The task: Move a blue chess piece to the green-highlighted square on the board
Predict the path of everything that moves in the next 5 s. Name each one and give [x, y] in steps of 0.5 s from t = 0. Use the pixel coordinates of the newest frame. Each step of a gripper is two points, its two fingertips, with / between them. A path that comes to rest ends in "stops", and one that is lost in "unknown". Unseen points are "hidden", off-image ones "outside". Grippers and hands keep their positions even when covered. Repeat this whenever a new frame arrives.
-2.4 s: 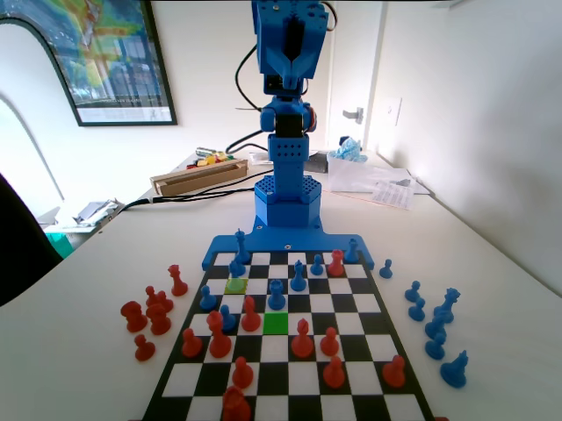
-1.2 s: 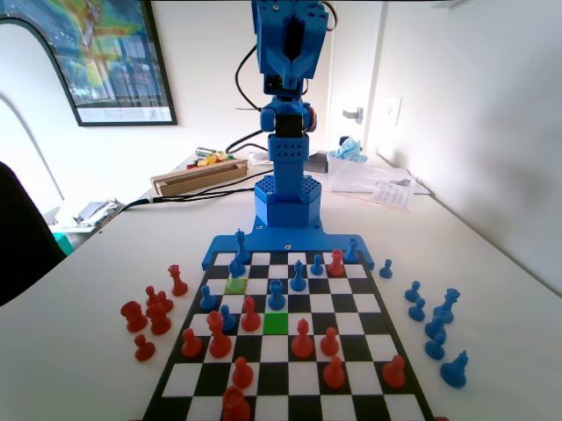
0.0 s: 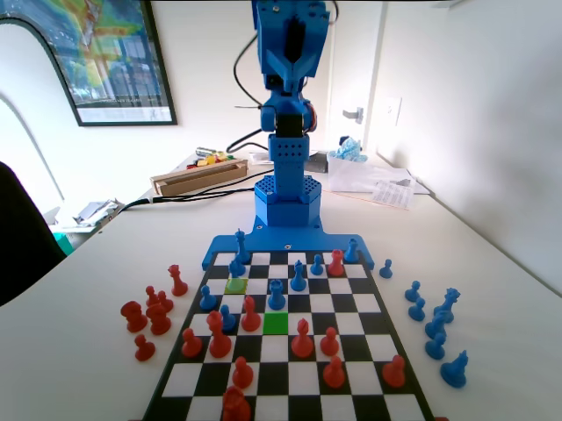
gripper: [285, 114]/[285, 114] [270, 137]/[270, 137] [247, 182]/[247, 182] [211, 216]/[211, 216] [202, 256]/[212, 258] [228, 266]/[239, 266] [228, 274]/[240, 274] [227, 283]/[238, 283] [224, 294]/[235, 295] [229, 295]/[240, 295] [231, 294]/[240, 294]

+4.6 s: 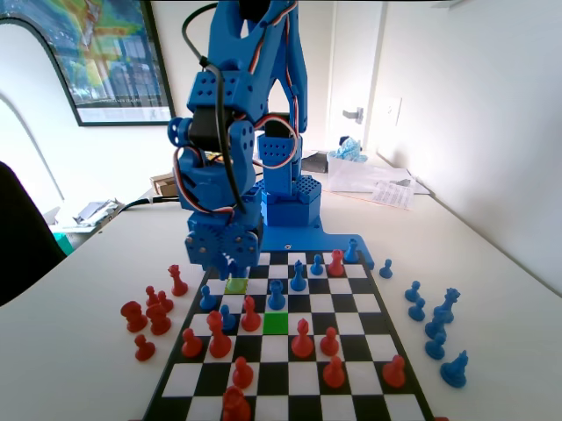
blue chess pawn: [235, 280] [235, 280] [238, 272] [246, 269] [263, 281] [275, 303] [276, 316] stops
gripper: [230, 295]/[240, 295] [231, 294]/[237, 294] [232, 290]/[234, 290] [238, 283]/[241, 284] [257, 292]/[260, 292] [267, 319]/[270, 319] [266, 328]/[268, 329] [268, 328]/[271, 328] [269, 325]/[272, 325] [269, 326]/[284, 327] [271, 316]/[286, 316]

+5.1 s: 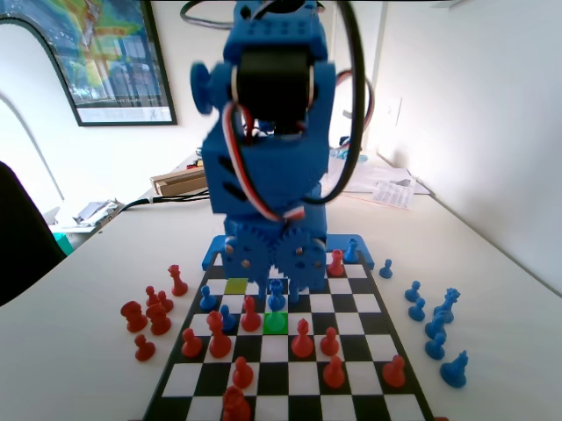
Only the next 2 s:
gripper: [272, 312]/[287, 313] [271, 254]/[282, 255] [278, 146]/[285, 146] [290, 125]/[290, 125] [288, 115]/[288, 115]

